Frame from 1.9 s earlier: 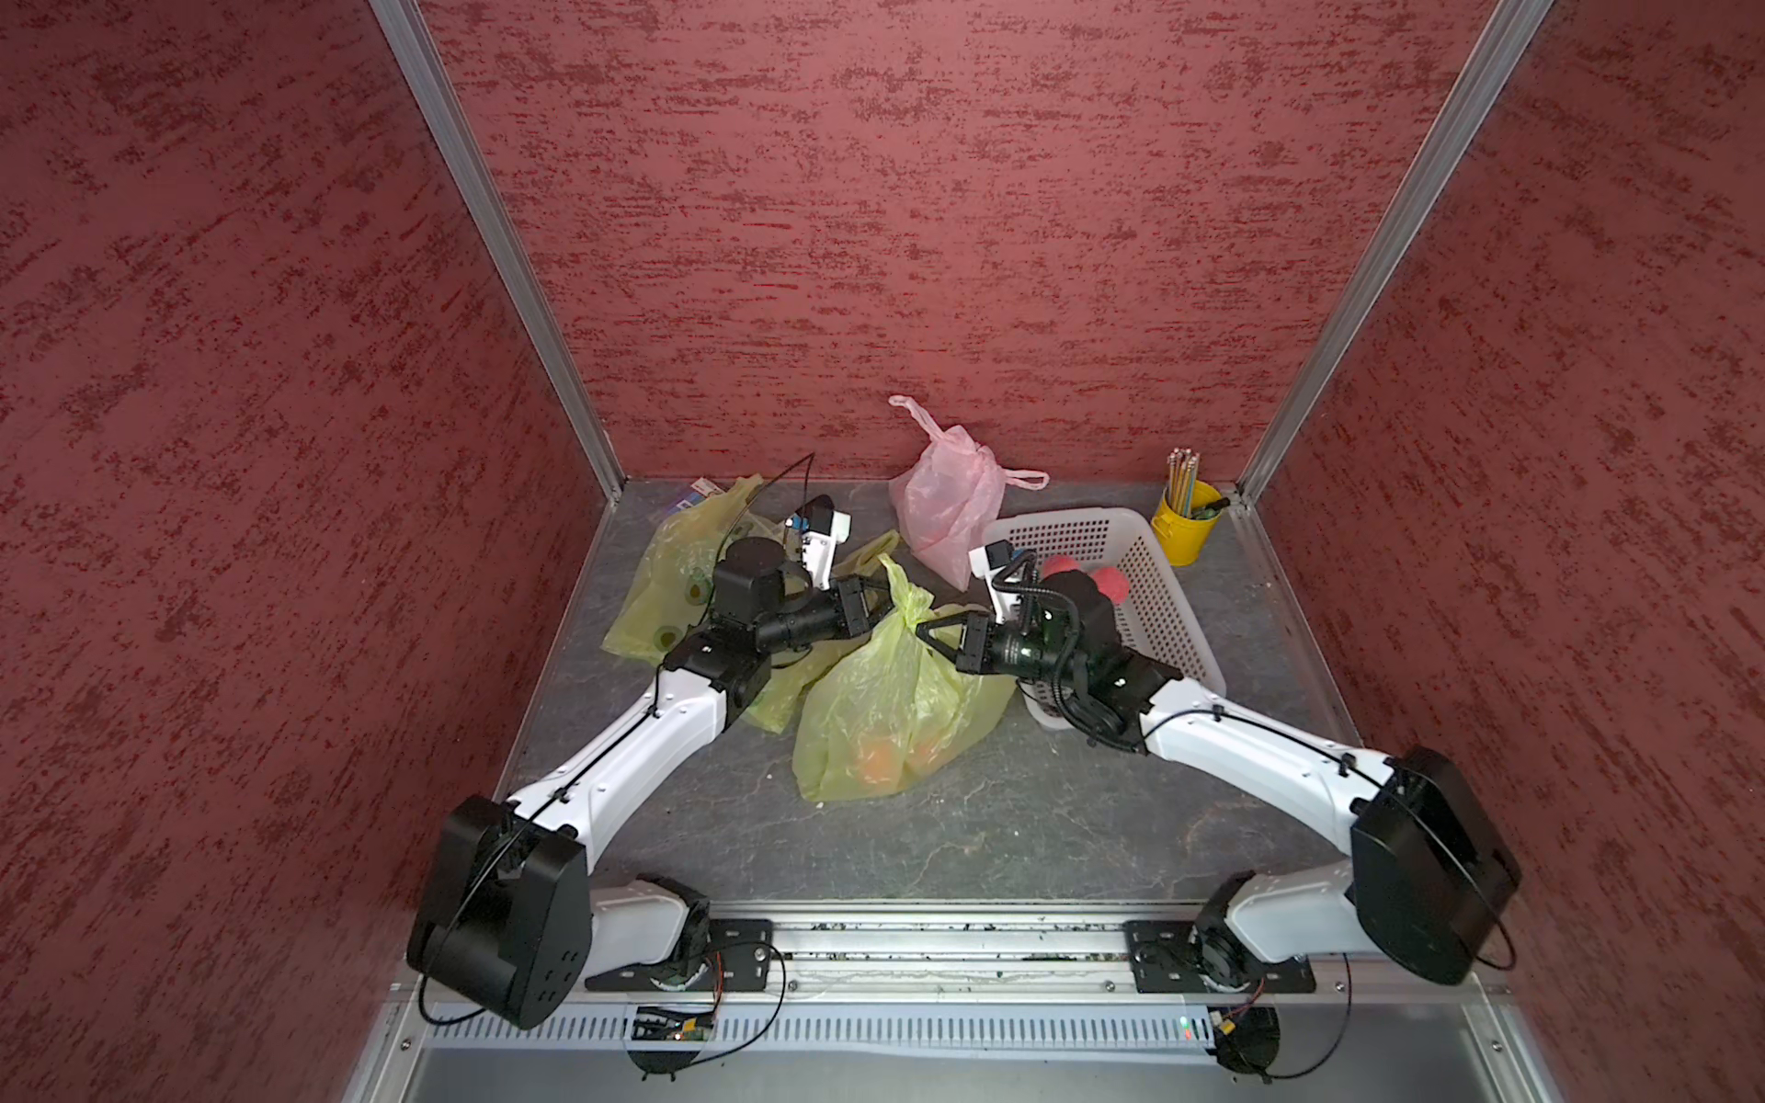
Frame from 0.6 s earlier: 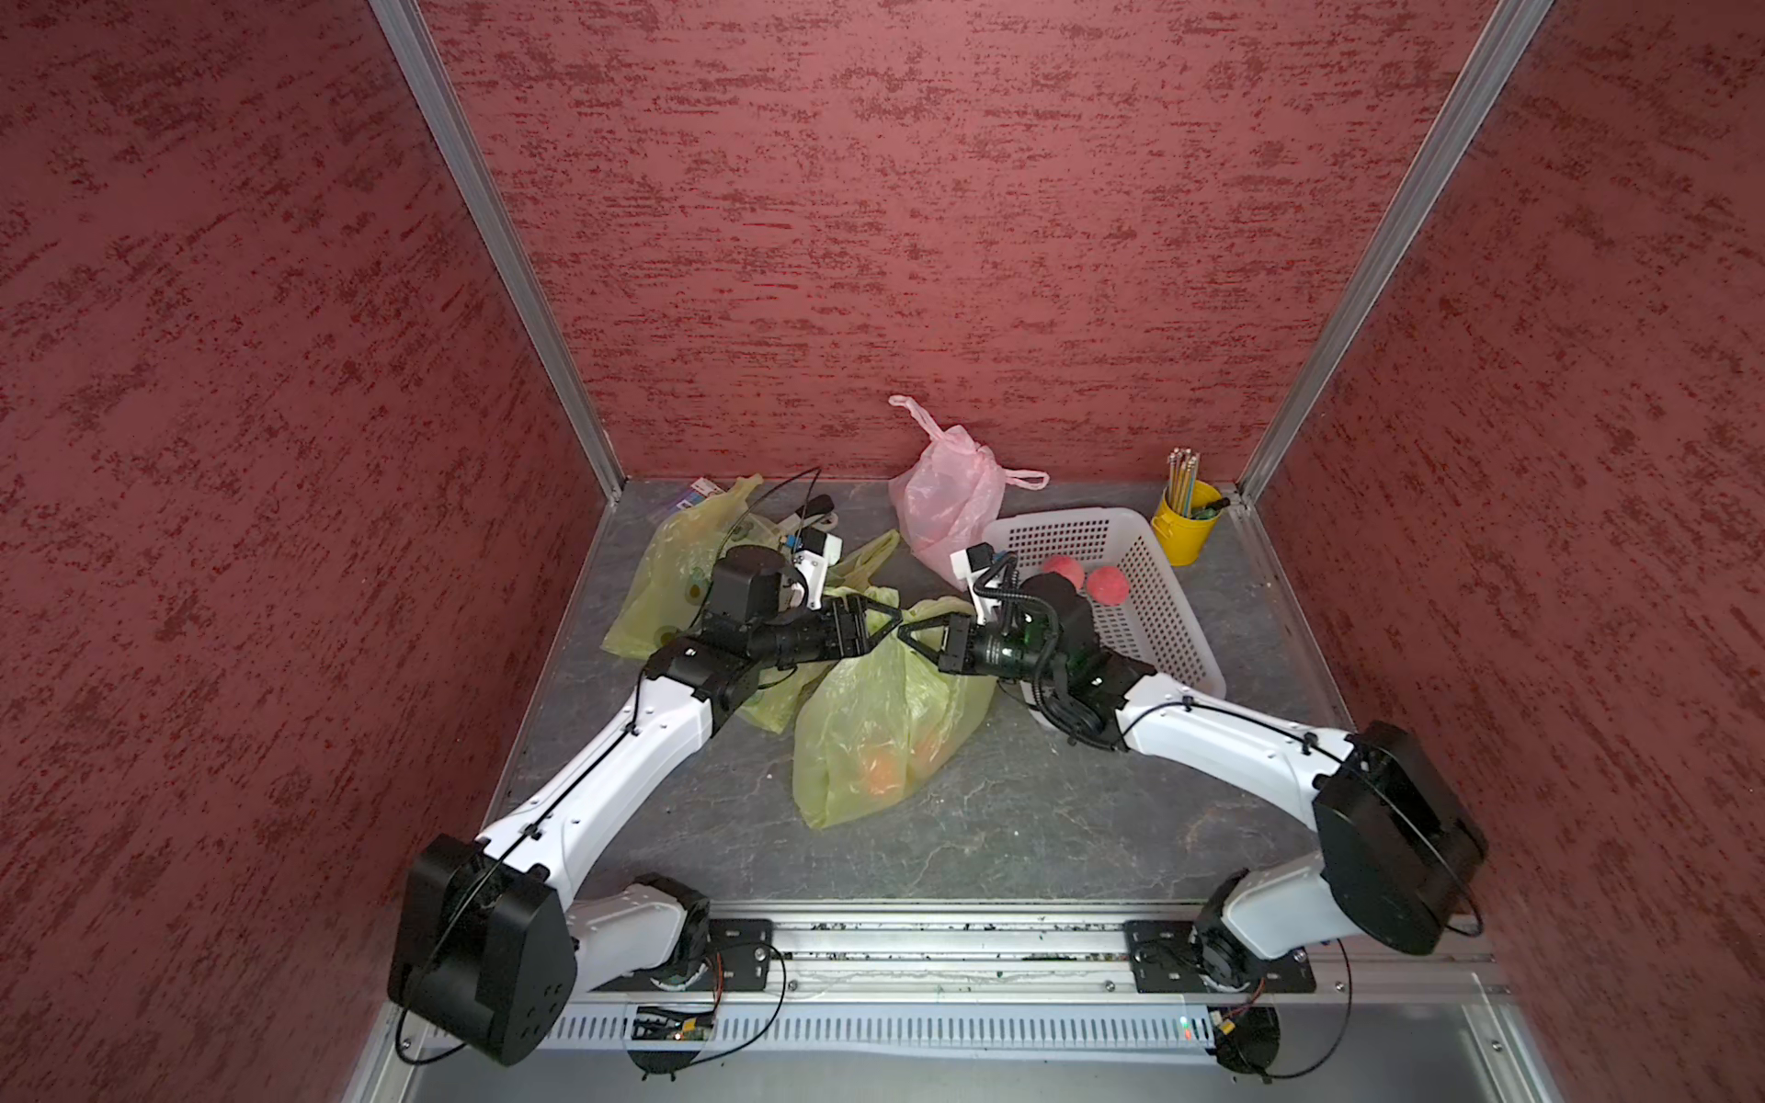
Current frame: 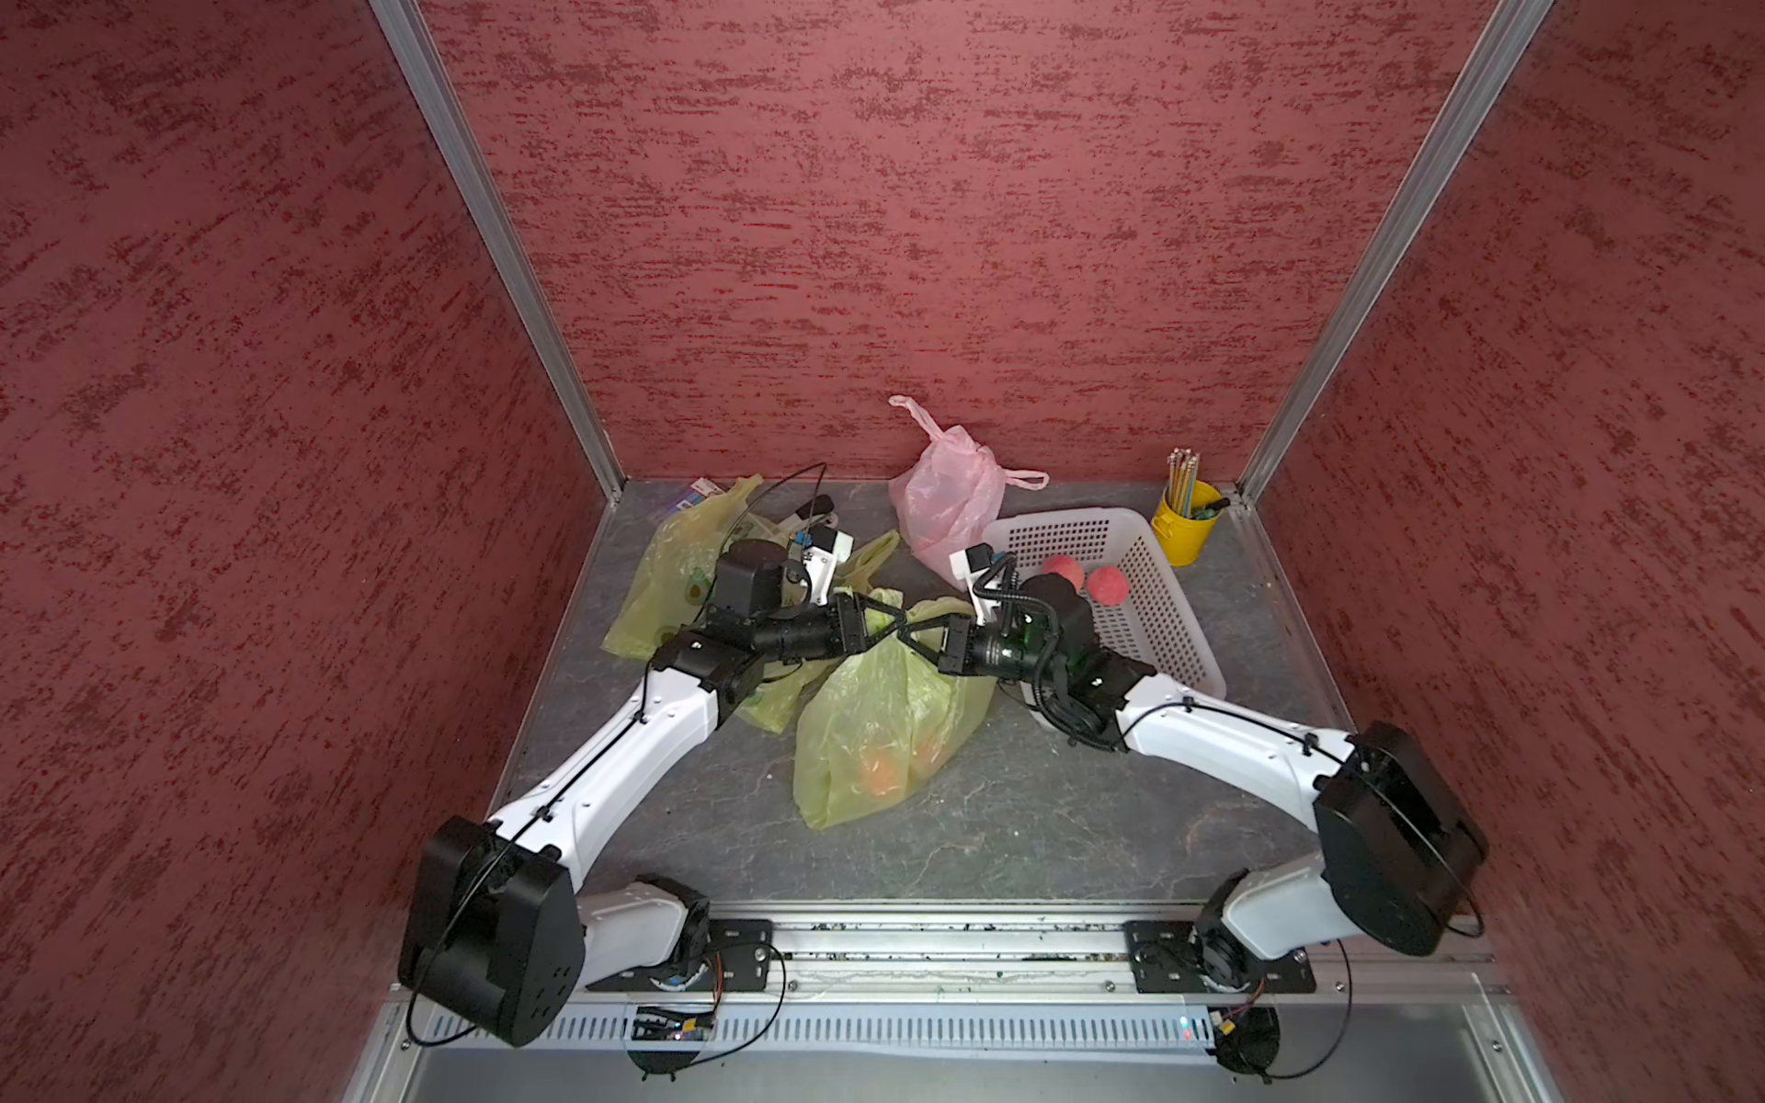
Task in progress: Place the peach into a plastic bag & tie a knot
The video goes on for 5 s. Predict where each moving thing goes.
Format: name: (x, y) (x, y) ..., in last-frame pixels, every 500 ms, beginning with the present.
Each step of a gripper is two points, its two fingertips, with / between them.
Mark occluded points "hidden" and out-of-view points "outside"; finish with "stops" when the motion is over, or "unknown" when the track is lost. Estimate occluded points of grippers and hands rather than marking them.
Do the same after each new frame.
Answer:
yellow-green plastic bag with peach: (885, 717) (885, 701) (893, 672) (896, 691) (898, 695) (917, 671) stops
peach: (880, 772) (867, 751) (861, 704) (867, 734) (885, 754) (893, 726) stops
robot's right gripper: (898, 634)/(898, 634) (899, 627)/(910, 623) (907, 610)/(922, 574) (903, 660)/(905, 638) (903, 642)/(903, 642) (909, 612)/(909, 612) stops

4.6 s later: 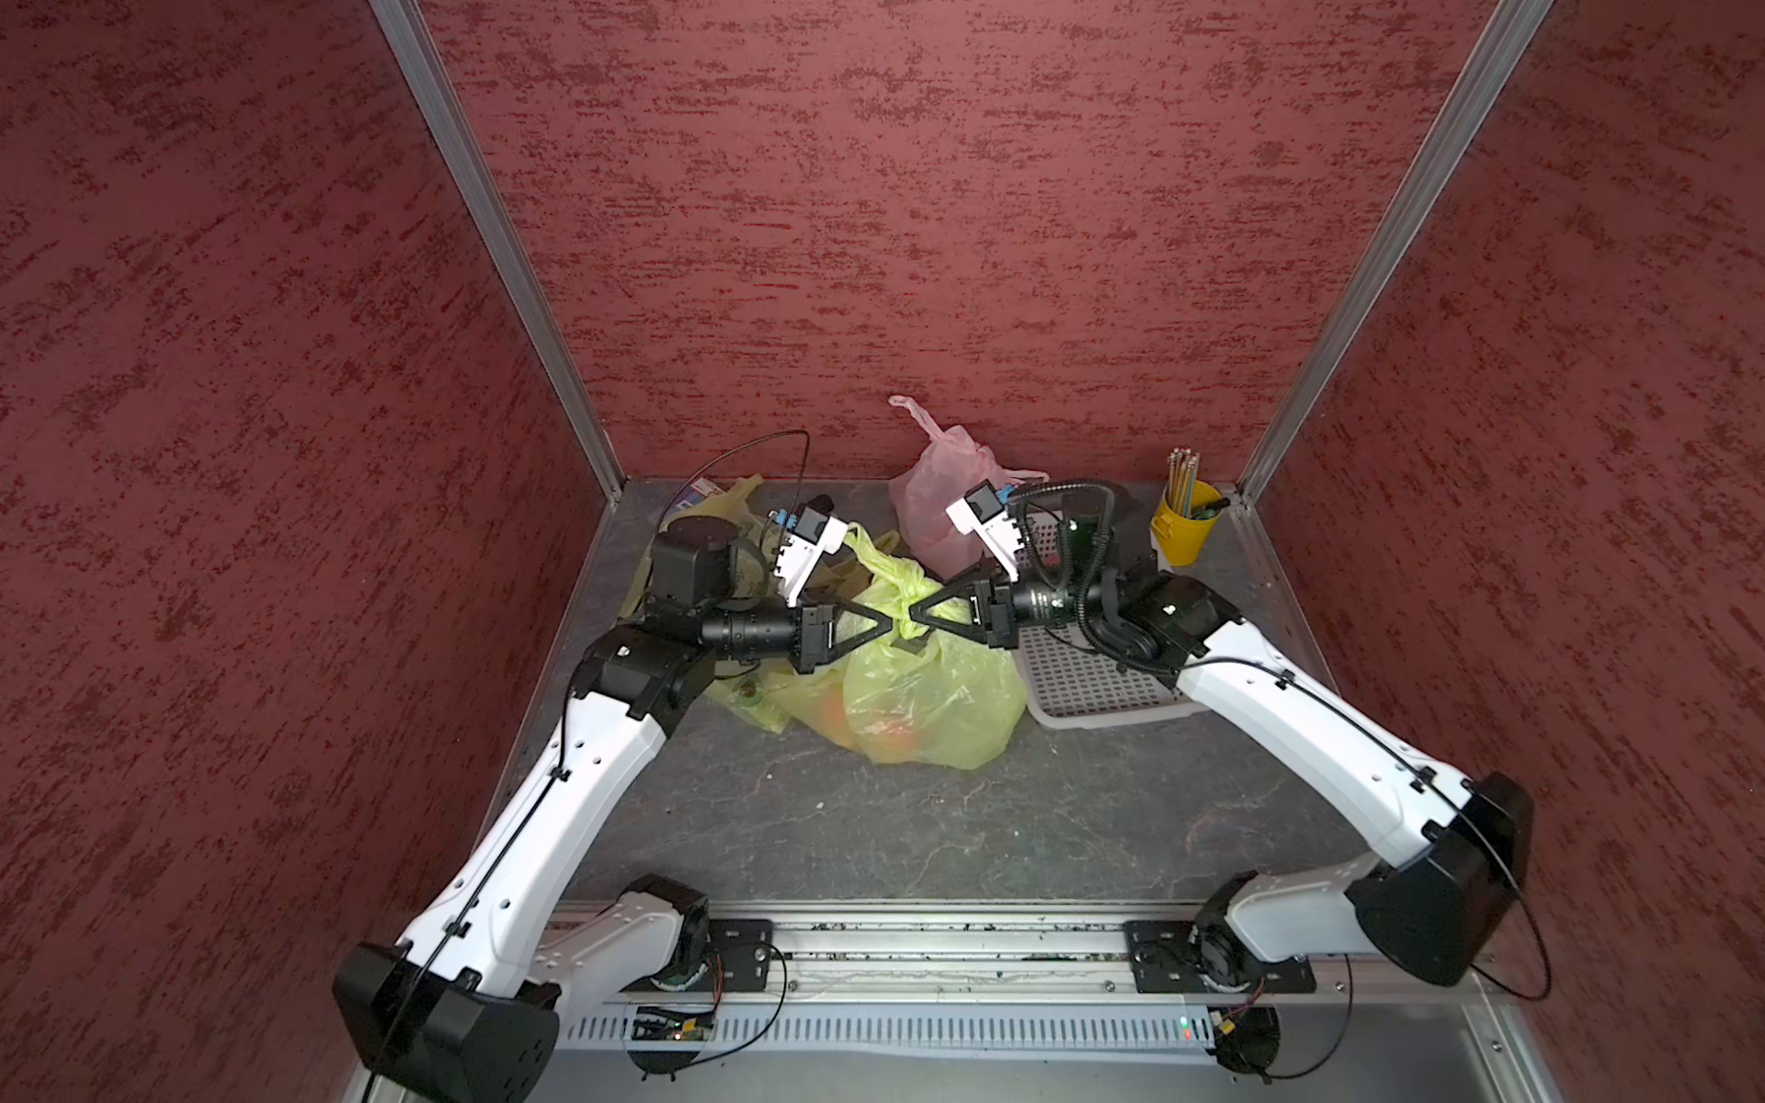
yellow-green plastic bag with peach: (907, 676) (912, 670) (916, 665) (920, 652) (919, 632) (917, 637) (926, 632) (902, 634) (901, 637) (915, 627) (934, 614)
peach: (888, 733) (892, 727) (897, 721) (895, 707) (882, 688) (888, 702) (907, 702) (866, 708) (882, 709) (888, 684) (935, 659)
robot's left gripper: (889, 623)/(889, 623) (887, 615)/(887, 615) (891, 616)/(891, 616) (924, 617)/(924, 617) (934, 621)/(953, 635) (921, 628)/(939, 650) (929, 623)/(949, 642) (864, 623)/(880, 645) (828, 604)/(838, 625) (897, 596)/(901, 600) (937, 585)/(942, 589)
robot's right gripper: (913, 611)/(915, 606) (914, 616)/(917, 611) (917, 593)/(920, 589) (916, 559)/(916, 559) (901, 548)/(901, 548) (903, 538)/(903, 538) (905, 531)/(905, 531) (922, 516)/(922, 516) stops

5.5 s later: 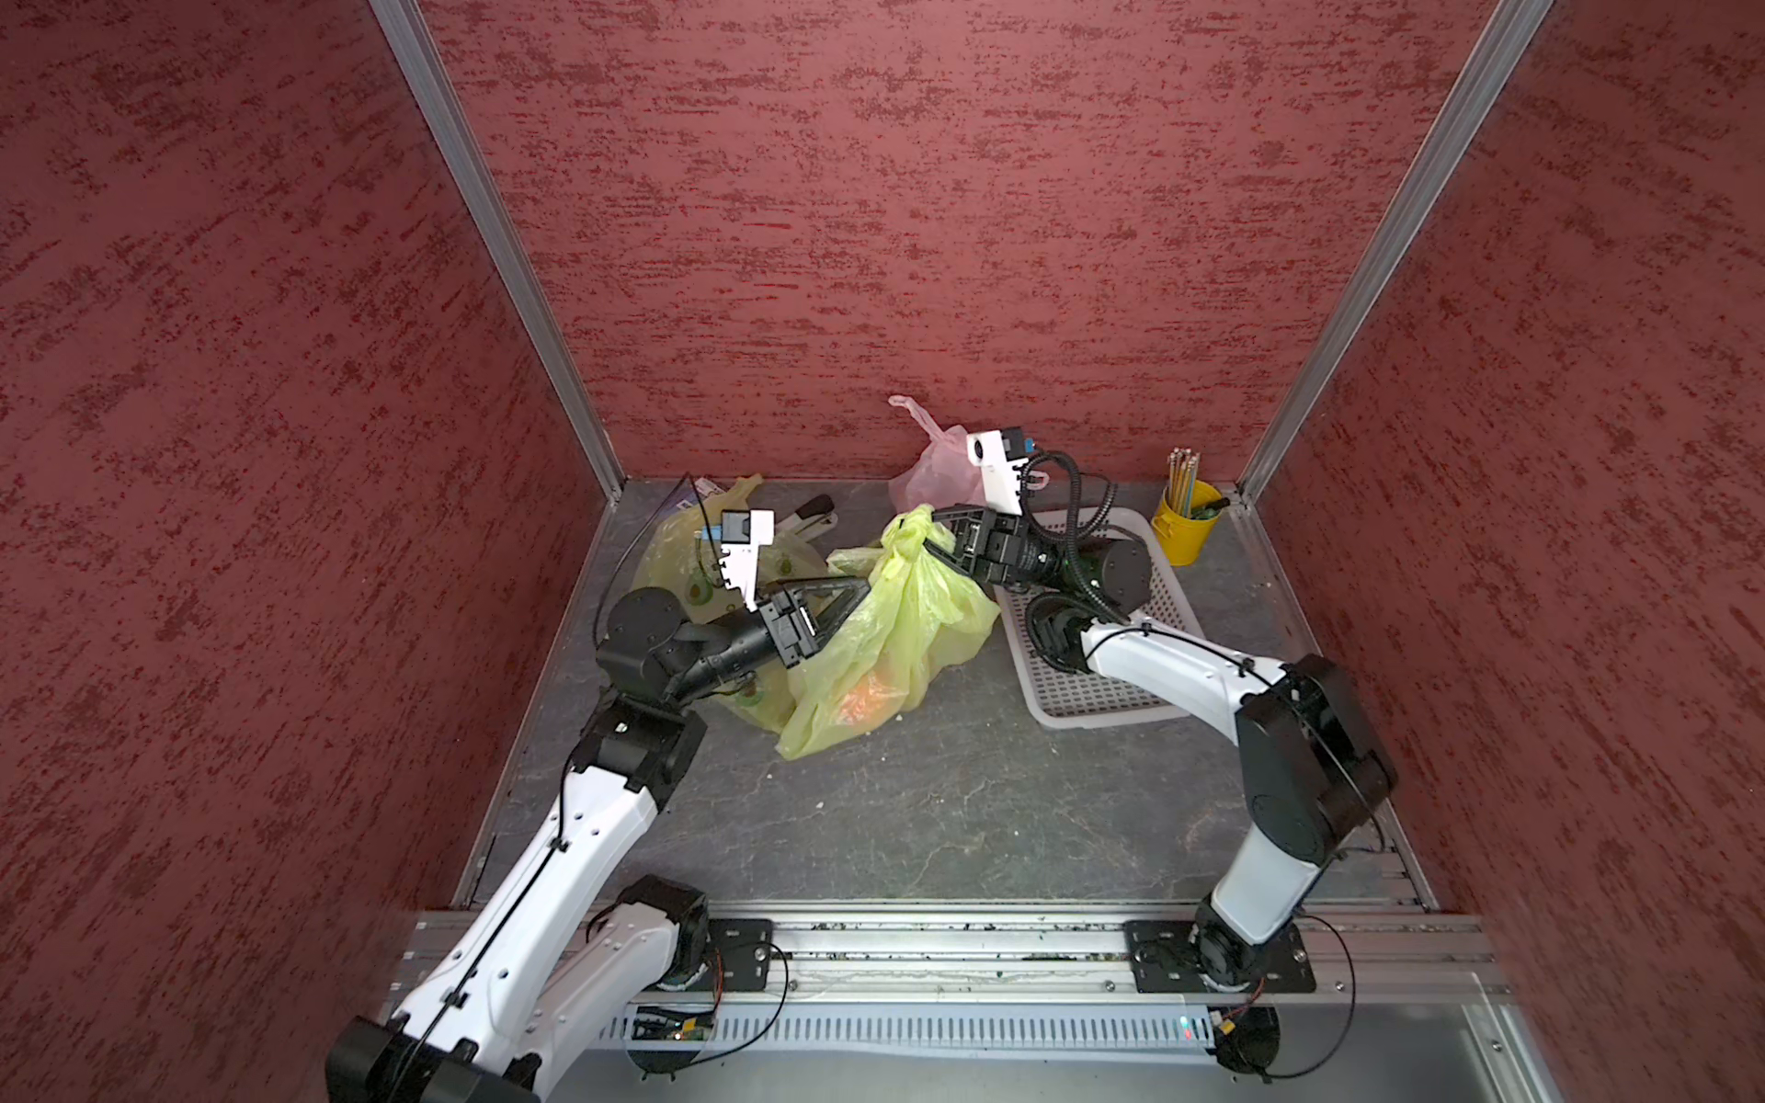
robot's left gripper: (857, 581)/(866, 584) (823, 537)/(832, 542) (879, 562)/(886, 566) (906, 565)/(910, 567) (891, 558)/(896, 561) (865, 559)/(874, 570) (848, 537)/(854, 545) (874, 535)/(879, 542) (869, 528)/(873, 534) (878, 534)/(882, 539) (886, 539)/(888, 540)

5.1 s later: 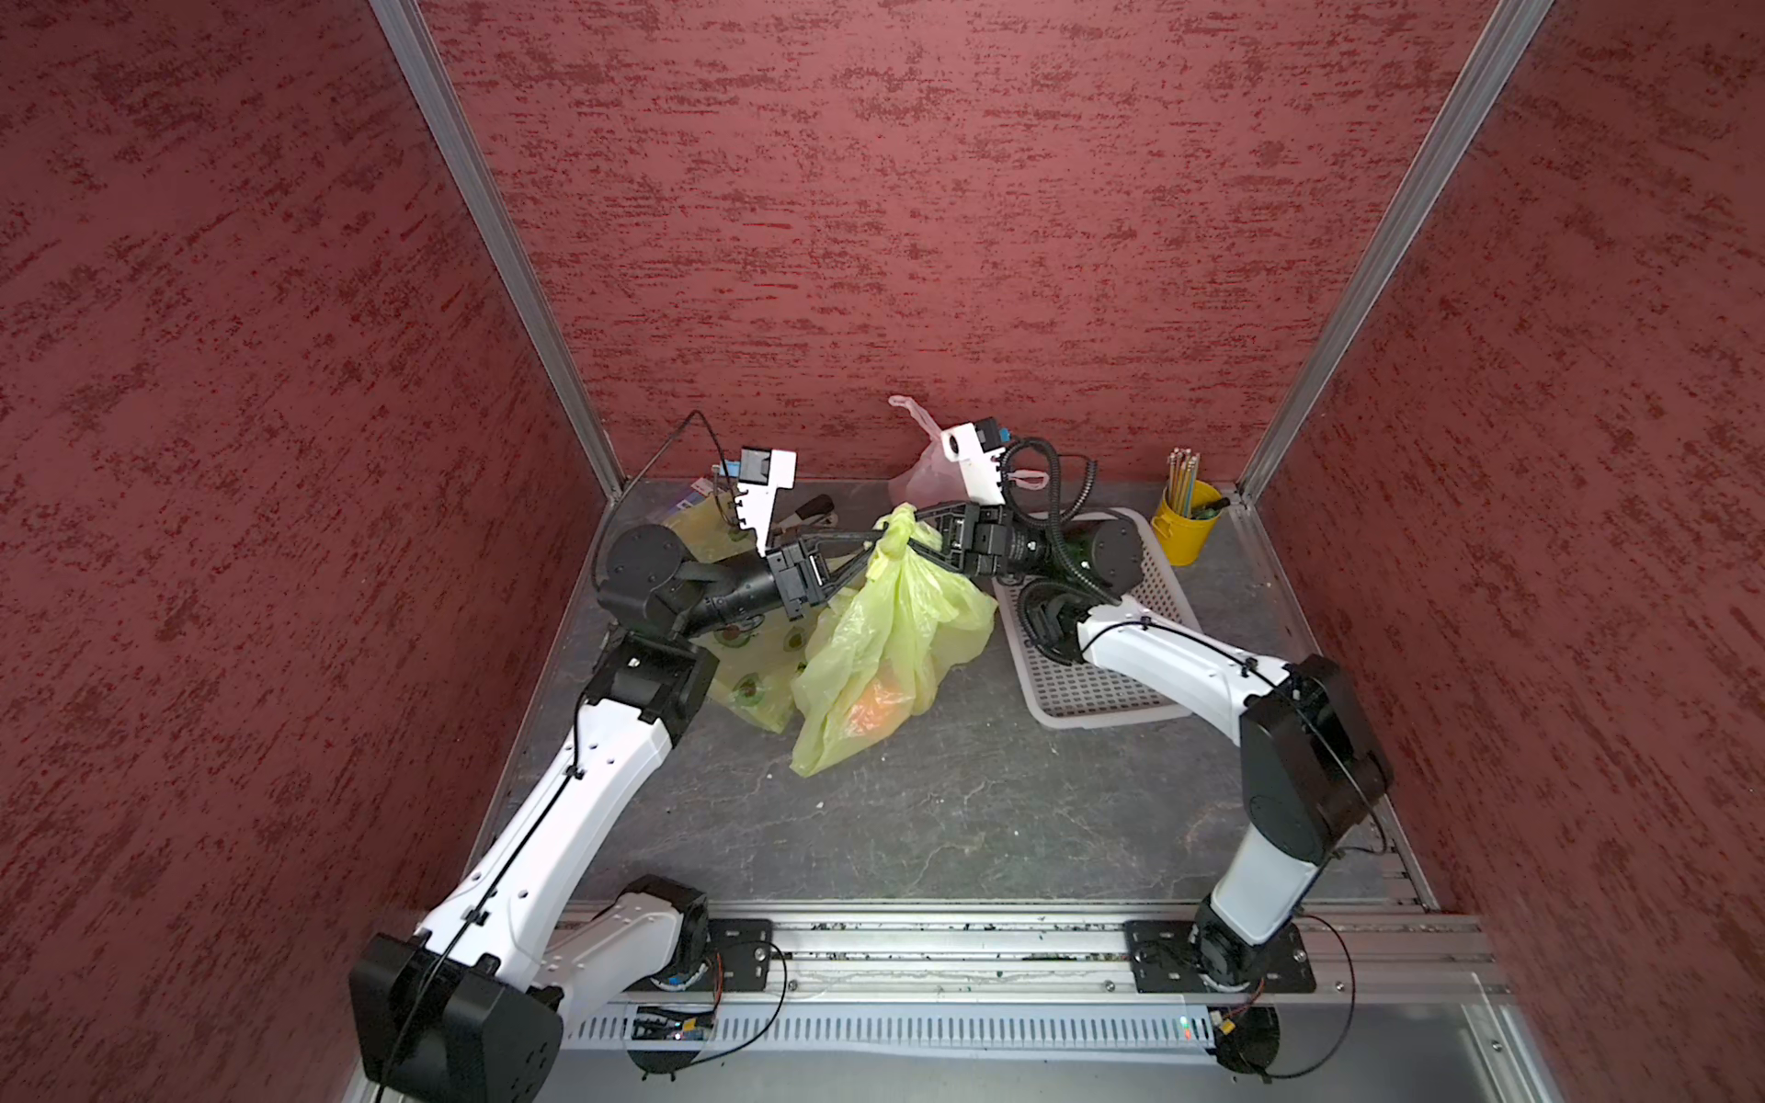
yellow-green plastic bag with peach: (888, 634) (893, 659) (878, 658) (862, 657) (854, 659) (859, 666) (858, 665) (858, 667) (856, 667) (851, 660) (843, 641)
robot's left gripper: (886, 539)/(886, 539) (875, 565)/(875, 566) (863, 565)/(863, 565) (848, 566)/(848, 566) (839, 573)/(839, 573) (847, 582)/(847, 582) (847, 581)/(847, 581) (844, 581)/(844, 581) (845, 581)/(845, 581) (836, 567)/(836, 567) (783, 531)/(783, 531)
robot's right gripper: (886, 524)/(886, 524) (884, 552)/(878, 551) (898, 564)/(894, 563) (927, 552)/(934, 550) (941, 541)/(951, 542) (904, 559)/(916, 558) (888, 551)/(906, 552) (874, 542)/(895, 545) (858, 597)/(881, 598) (872, 622)/(872, 622) (901, 643)/(901, 643)

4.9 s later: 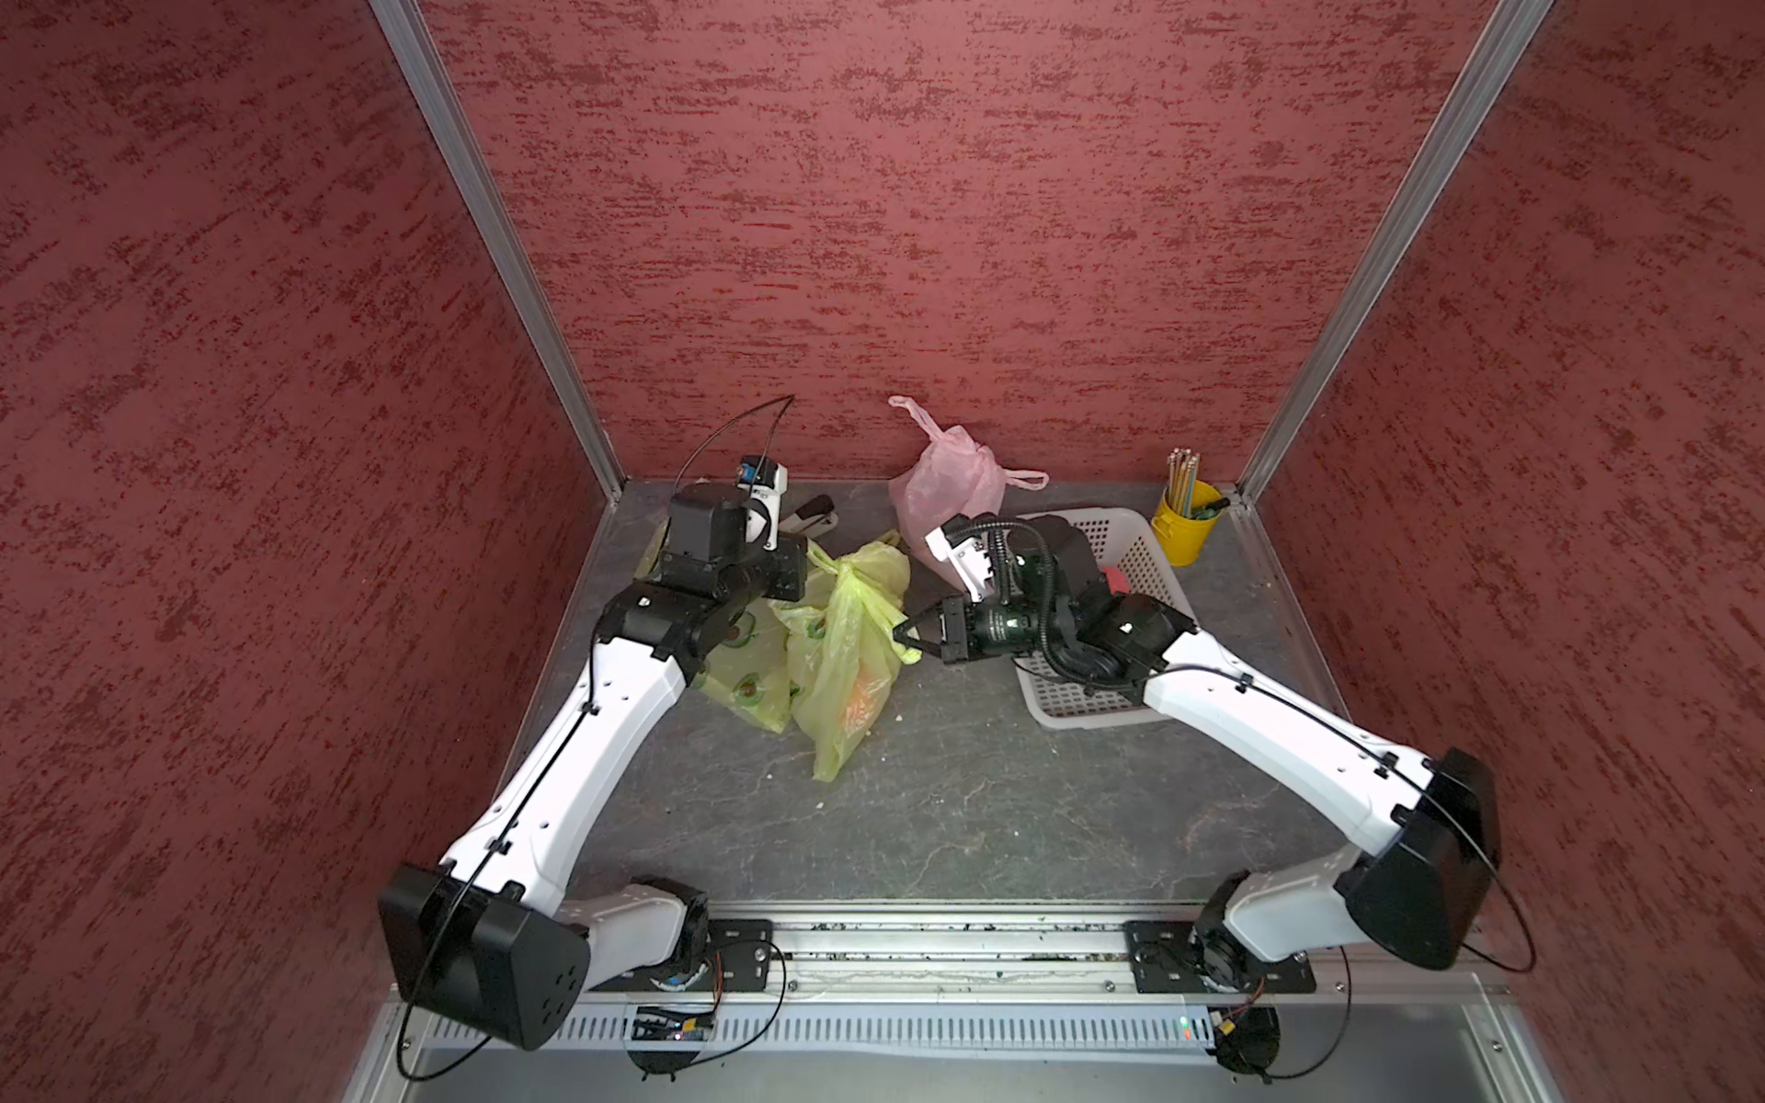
yellow-green plastic bag with peach: (847, 654) (836, 608) (838, 573) (878, 541) (895, 555) stops
peach: (860, 706) (850, 659) (852, 618) (869, 581) (883, 591) (888, 598) (888, 598) (888, 598) (888, 598) hidden hidden
empty avocado-print plastic bag: (734, 607) (734, 607) (734, 607) (734, 607) (734, 607) (734, 607) (733, 611) (728, 637) (749, 623) (819, 649) (884, 650)
robot's left gripper: (797, 541)/(797, 541) (753, 498)/(753, 498) (739, 459)/(739, 459) (728, 442)/(787, 423) (754, 550)/(801, 533) (765, 569)/(808, 555) (791, 600)/(797, 598) (742, 593)/(742, 593) (722, 566)/(722, 566) (825, 617)/(825, 617) (875, 625)/(875, 625)
robot's right gripper: (894, 637)/(894, 637) (921, 657)/(921, 657) (927, 605)/(927, 605) (976, 554)/(976, 554) (973, 545)/(996, 553) (976, 545)/(998, 554) (975, 552)/(996, 560) (967, 556)/(987, 563) (948, 545)/(970, 551) (966, 497)/(987, 507) (927, 564)/(945, 573)

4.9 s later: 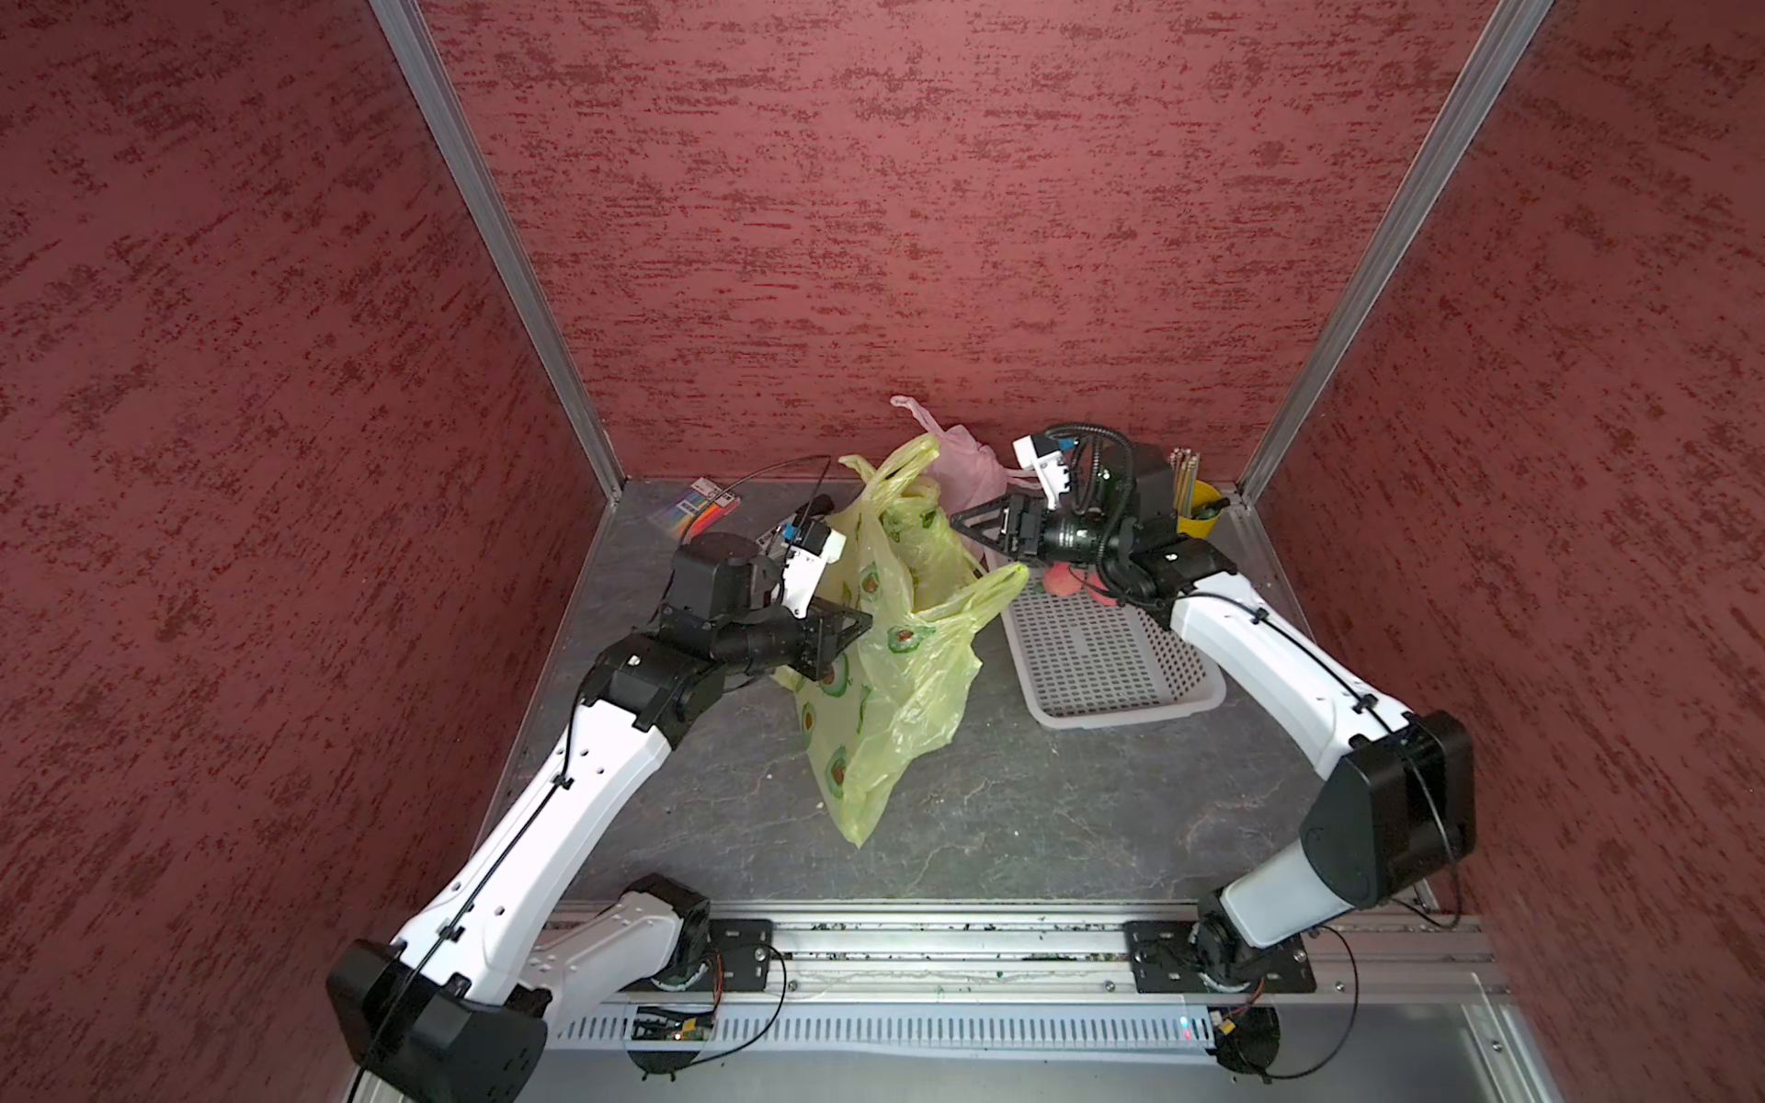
empty avocado-print plastic bag: (888, 651) (873, 660) (854, 718) (787, 781) (759, 802) (761, 789) (778, 794) (846, 758) (877, 754) (890, 734) (900, 692)
robot's left gripper: (870, 621)/(870, 621) (874, 625)/(892, 632) (833, 611)/(881, 612) (840, 638)/(889, 623) (816, 732)/(886, 738) (799, 747)/(860, 758) (831, 730)/(831, 730) (869, 700)/(869, 700) (892, 688)/(892, 688) (842, 671)/(842, 671) (811, 648)/(811, 648)
robot's right gripper: (951, 522)/(968, 532) (891, 607)/(906, 615) (894, 615)/(904, 620) (885, 632)/(896, 635) (939, 644)/(964, 652) (962, 640)/(986, 648) (963, 639)/(983, 646) (903, 661)/(923, 662) (882, 661)/(893, 664) (922, 640)/(922, 640) (972, 619)/(976, 619)

